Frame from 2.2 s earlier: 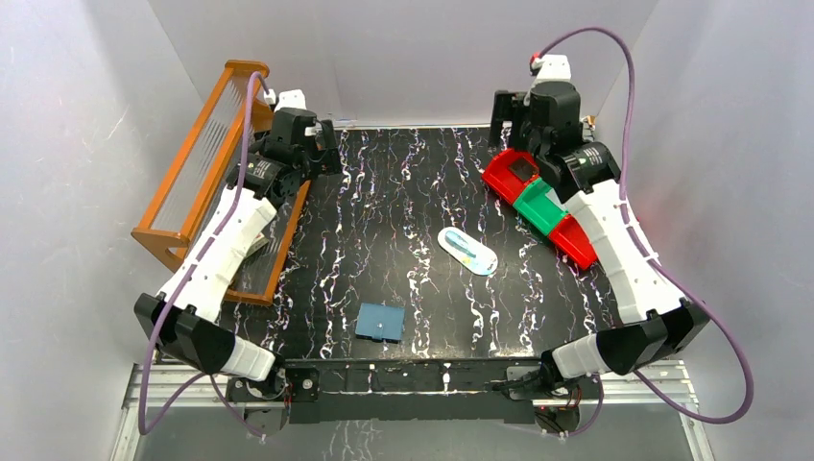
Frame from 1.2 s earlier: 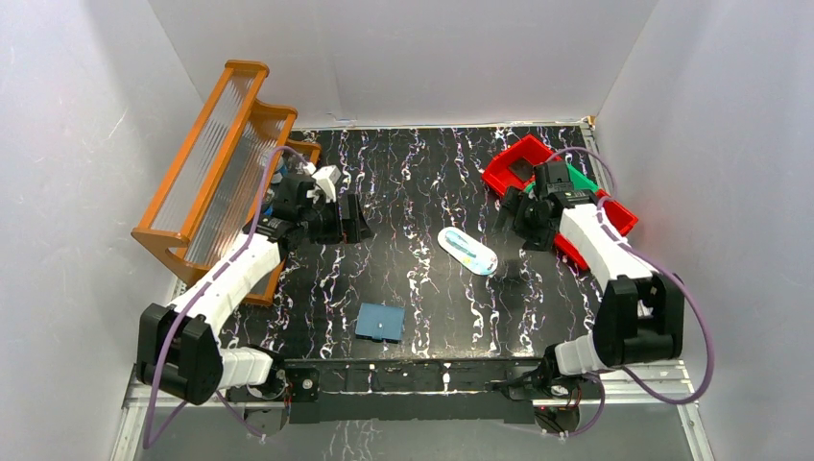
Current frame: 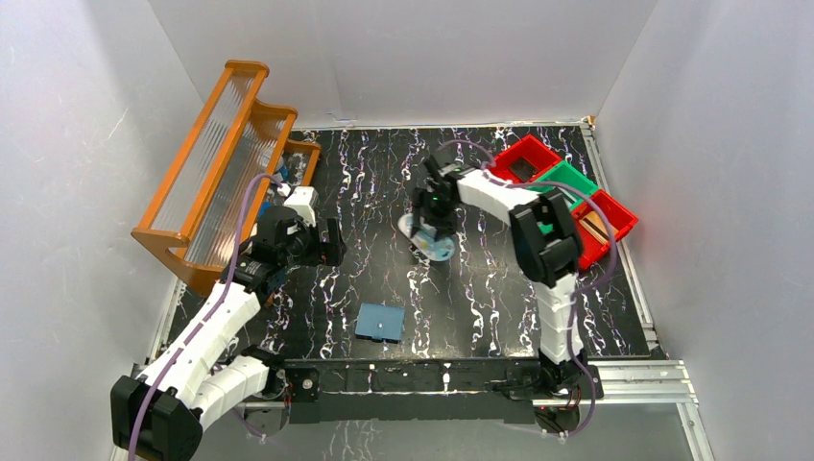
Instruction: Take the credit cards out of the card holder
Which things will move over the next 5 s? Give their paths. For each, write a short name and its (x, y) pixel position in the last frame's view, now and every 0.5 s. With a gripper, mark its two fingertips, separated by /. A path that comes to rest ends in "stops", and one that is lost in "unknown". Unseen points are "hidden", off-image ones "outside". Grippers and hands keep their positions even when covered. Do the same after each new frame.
light blue oval blister pack: (426, 237) (380, 241) (354, 243) (354, 243) (354, 243) (354, 243) (354, 243) (354, 243) (353, 243) stops
red and green three-bin tray: (560, 201) (560, 201) (560, 201) (560, 201) (560, 201) (558, 202) (550, 206) (508, 214) (462, 223) (447, 228) (448, 228)
robot's left gripper: (310, 243)/(346, 246) (305, 242)/(342, 244) (319, 249)/(353, 252) (319, 248)/(354, 252) (319, 248)/(354, 252) (321, 249)/(355, 253) (322, 251)/(356, 255) (322, 253)/(356, 256) (324, 257)/(357, 259) (318, 258)/(354, 255) (318, 251)/(353, 244)
robot's right gripper: (410, 237)/(433, 241) (356, 240)/(377, 242) (491, 168)/(522, 182) (521, 193)/(550, 208) (516, 189)/(543, 205) (512, 192)/(538, 207) (494, 200)/(520, 214) (445, 225)/(473, 231) (400, 249)/(430, 251) (404, 239)/(436, 242) (415, 259)/(445, 264)

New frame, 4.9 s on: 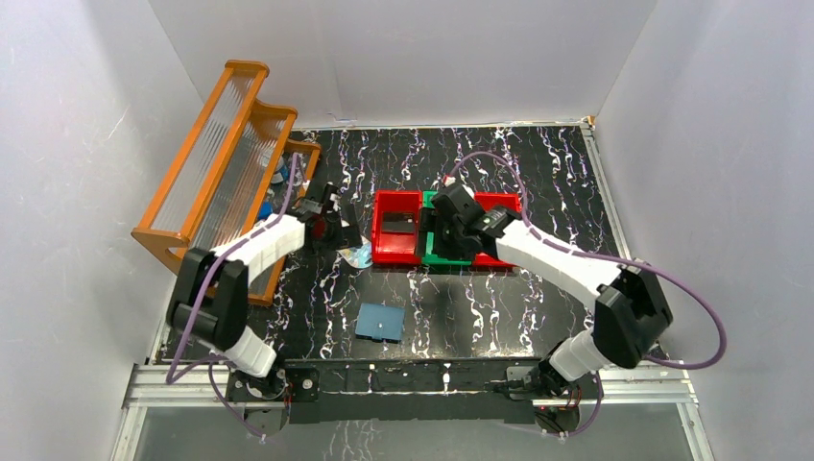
blue card holder: (380, 322) (380, 322) (380, 322) (394, 323) (413, 323) (432, 323) stops
light blue oval blister pack: (348, 245) (339, 245) (332, 245) stops
red and green three-bin tray: (448, 228) (448, 228) (448, 228) (448, 228) (448, 228) (448, 228) (448, 228) (446, 228) (440, 226) (434, 225) (431, 224)
robot's left gripper: (323, 253)/(358, 245) (309, 247)/(344, 242) (304, 241)/(340, 239) (297, 253)/(335, 247) (317, 273)/(352, 265) (321, 269)/(355, 260) (303, 261)/(339, 248) (295, 261)/(331, 248) (298, 262)/(334, 250) (301, 266)/(336, 254) (322, 269)/(354, 259)
robot's right gripper: (416, 253)/(447, 257) (407, 270)/(432, 273) (378, 316)/(402, 307) (383, 319)/(405, 311) (425, 319)/(451, 322) (450, 267)/(482, 279) (412, 250)/(445, 255) (406, 232)/(437, 235) (393, 232)/(421, 235) (385, 236)/(414, 234) (428, 288)/(456, 287)

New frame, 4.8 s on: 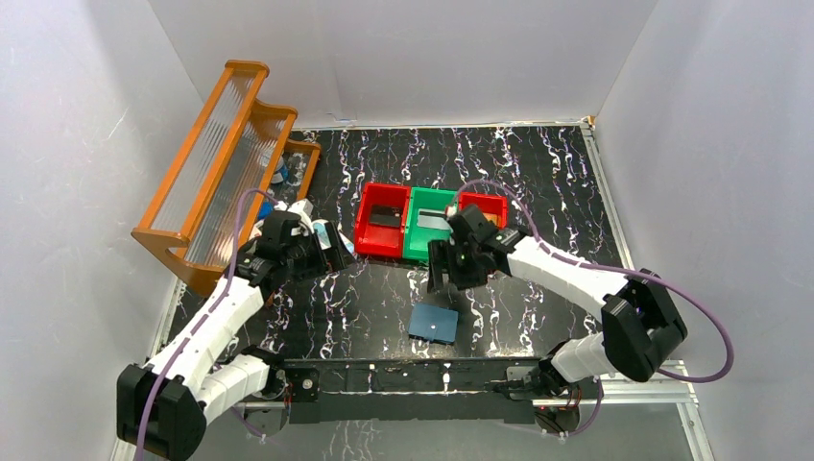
blue card holder: (432, 323) (432, 323) (406, 320) (404, 320) (395, 321) (385, 322) (385, 321) (389, 318) (389, 317) (390, 314) (396, 305)
robot's left gripper: (323, 269)/(354, 260) (337, 277)/(365, 269) (335, 277)/(364, 269) (343, 288)/(366, 281) (358, 312)/(376, 306) (365, 303)/(381, 301) (380, 308)/(396, 314) (376, 313)/(389, 320) (375, 313)/(389, 322) (374, 307)/(381, 310) (363, 305)/(369, 308)
robot's right gripper: (428, 290)/(456, 289) (433, 326)/(456, 330) (375, 317)/(398, 315) (406, 316)/(431, 311) (405, 325)/(416, 324) (398, 325)/(402, 326) (400, 322)/(404, 323) (403, 319)/(406, 320) (403, 317)/(407, 318) (405, 311)/(408, 313) (409, 309)/(412, 310)

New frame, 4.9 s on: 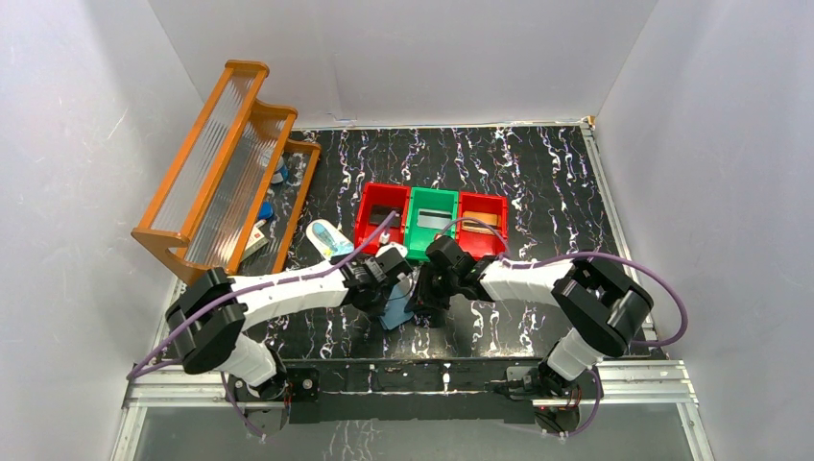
blue card holder: (396, 306) (396, 305) (396, 304) (396, 304) (396, 303) (396, 303) (396, 303) (396, 303) (396, 303) (400, 299) (414, 304)
robot's left gripper: (369, 304)/(374, 306) (366, 297)/(385, 306) (380, 299)/(390, 305) (381, 298)/(387, 301) (362, 293)/(373, 297) (359, 295)/(375, 297) (359, 301)/(364, 302) (364, 300)/(370, 300) (369, 305)/(372, 305) (382, 289)/(383, 290) (406, 291)/(408, 291)
robot's right gripper: (407, 309)/(411, 310) (409, 309)/(412, 310) (409, 309)/(413, 310) (409, 307)/(412, 309) (410, 307)/(414, 309) (410, 308)/(414, 309) (411, 308)/(415, 310) (411, 308)/(416, 310) (411, 308)/(416, 310) (410, 299)/(427, 306) (423, 280)/(441, 288)

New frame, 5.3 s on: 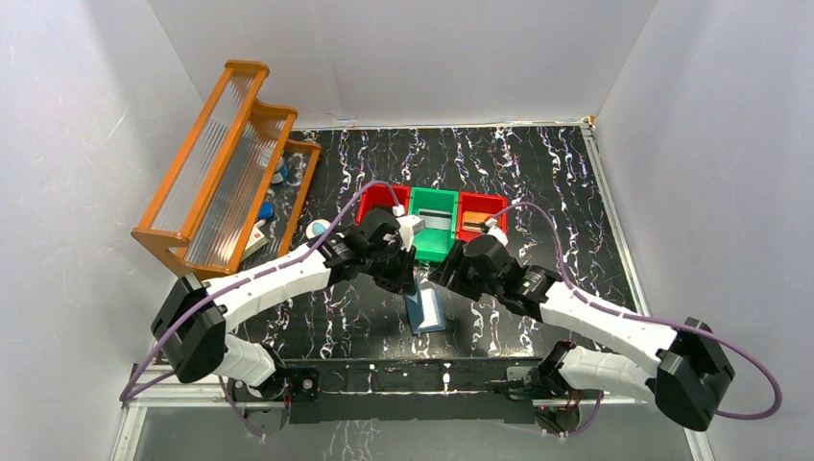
blue card holder: (425, 309) (421, 311) (411, 312) (410, 312) (410, 312) (406, 314) stops
robot's left gripper: (413, 291)/(415, 291) (383, 302)/(385, 302) (371, 307)/(373, 307) (368, 307)/(370, 308) (366, 309)/(368, 309) (366, 309)/(368, 310) (363, 315)/(365, 316) stops
robot's right gripper: (431, 276)/(449, 285) (433, 287)/(448, 295) (421, 300)/(434, 306) (415, 301)/(428, 309) (415, 299)/(429, 306) (412, 305)/(426, 312) (397, 305)/(410, 312) (383, 299)/(395, 306) (382, 296)/(395, 303) (407, 296)/(425, 304) (409, 303)/(424, 309)

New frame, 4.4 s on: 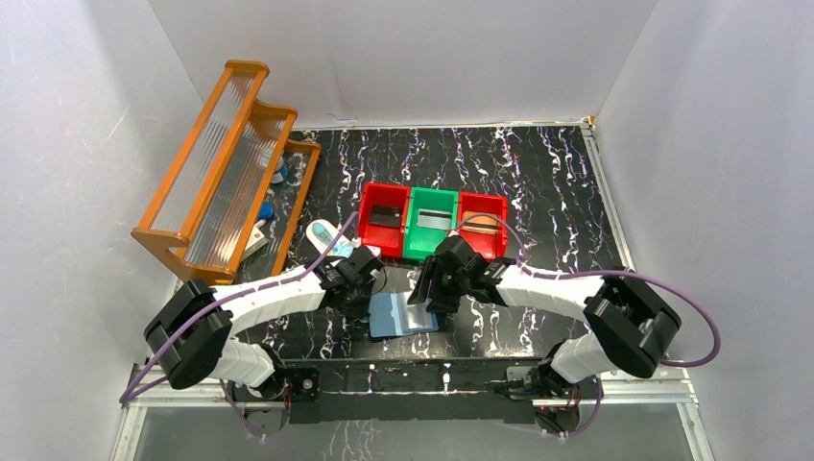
robot's left gripper: (361, 313)/(363, 314) (361, 314)/(363, 314) (361, 314)/(363, 314) (361, 315)/(363, 315) (361, 315)/(363, 315) (361, 314)/(363, 314) (357, 311)/(362, 311) (356, 291)/(373, 290) (378, 309)/(385, 309) stops
robot's right gripper: (409, 301)/(427, 308) (408, 301)/(423, 307) (406, 300)/(422, 306) (401, 300)/(415, 305) (384, 298)/(397, 304) (375, 305)/(388, 314) (382, 311)/(388, 314) (383, 312)/(387, 314) (385, 310)/(389, 312) (399, 293)/(411, 298) (407, 302)/(421, 308)

